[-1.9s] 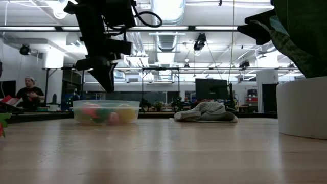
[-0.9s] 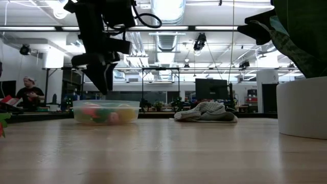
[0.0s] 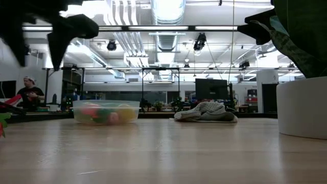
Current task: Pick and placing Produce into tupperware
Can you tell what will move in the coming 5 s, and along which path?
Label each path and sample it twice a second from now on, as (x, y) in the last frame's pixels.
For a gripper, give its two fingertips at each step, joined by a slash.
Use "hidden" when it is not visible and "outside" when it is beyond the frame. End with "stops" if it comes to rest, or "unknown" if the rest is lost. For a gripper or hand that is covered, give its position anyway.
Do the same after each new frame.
red toy strawberry: (0, 128) (0, 128) (0, 128) (0, 128) (0, 128) (0, 128) (1, 129) (16, 125) (67, 102) (111, 82) (108, 92)
robot's left gripper: (57, 68)/(30, 65) (40, 107)/(3, 109) (46, 104)/(7, 107) (36, 113)/outside (37, 114)/outside (28, 115)/outside (13, 121)/(8, 122) (32, 124)/(32, 124) (78, 100)/(78, 100) (107, 77)/(107, 77) (102, 89)/(102, 89)

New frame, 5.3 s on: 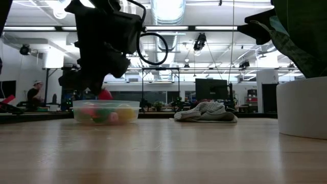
red toy strawberry: (105, 96) (107, 106) stops
dark toy produce: hidden hidden hidden hidden hidden hidden hidden hidden hidden (86, 79) (97, 87)
robot's left gripper: (99, 92)/(99, 92) (102, 94)/(98, 97) (88, 70)/(80, 71) outside outside outside outside outside outside (66, 86)/(66, 86) (105, 69)/(105, 69)

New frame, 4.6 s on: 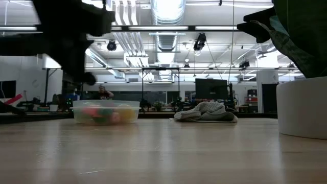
dark toy produce: (86, 79) (100, 89) (113, 99) (111, 104) (109, 107) stops
robot's left gripper: (81, 80)/(81, 80) (107, 71)/(107, 71) (111, 89)/(111, 89) (109, 97)/(109, 97) (109, 98)/(107, 102) (131, 75)/(131, 76) outside outside outside (80, 5)/(80, 5) (73, 15)/(73, 15)
robot's right gripper: (242, 19)/(236, 26) (242, 19)/(236, 26) (242, 20)/(236, 26) (242, 20)/(236, 27) (242, 20)/(236, 27) (242, 20)/(236, 26) (242, 19)/(236, 26) (242, 20)/(236, 27) (242, 21)/(236, 28) (241, 24)/(236, 30) (241, 26)/(236, 33)

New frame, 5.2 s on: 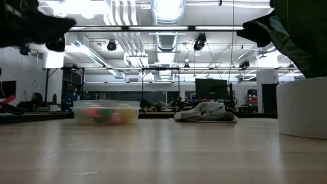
robot's left gripper: (75, 25)/(75, 25) (81, 42)/(81, 42) (82, 45)/(82, 45) (83, 50)/(83, 50) (83, 54)/(83, 54) (83, 54)/(83, 54) (83, 54)/(83, 54) (83, 54)/(83, 54) (82, 53)/(82, 53) (77, 46)/(77, 46) (74, 44)/(74, 44)
robot's right gripper: (241, 26)/(236, 33) (241, 26)/(236, 33) (241, 26)/(236, 32) (242, 25)/(237, 31) (249, 22)/(249, 22) (258, 26)/(258, 26) (260, 39)/(260, 39) (257, 46)/(257, 46) stops

